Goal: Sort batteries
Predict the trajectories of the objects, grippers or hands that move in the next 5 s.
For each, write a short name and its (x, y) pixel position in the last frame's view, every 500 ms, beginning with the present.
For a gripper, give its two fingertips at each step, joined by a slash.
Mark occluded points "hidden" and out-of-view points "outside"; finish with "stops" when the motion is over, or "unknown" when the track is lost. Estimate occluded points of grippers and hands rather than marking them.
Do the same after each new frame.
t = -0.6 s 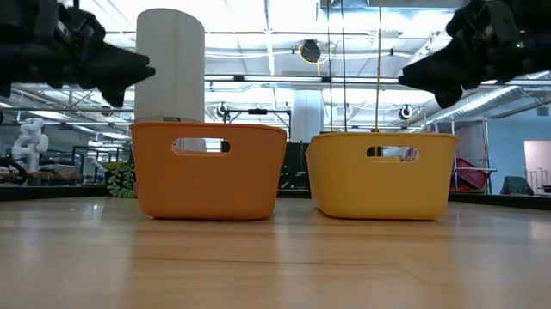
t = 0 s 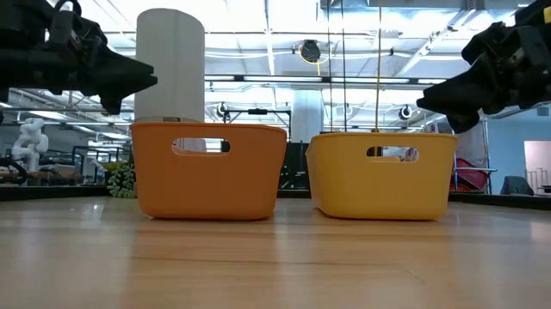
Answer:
left gripper: (158, 81)/(153, 70) (157, 92)/(155, 82) (156, 104)/(156, 95) stops
right gripper: (417, 103)/(424, 92) (423, 110)/(433, 98) (429, 118)/(442, 104) stops

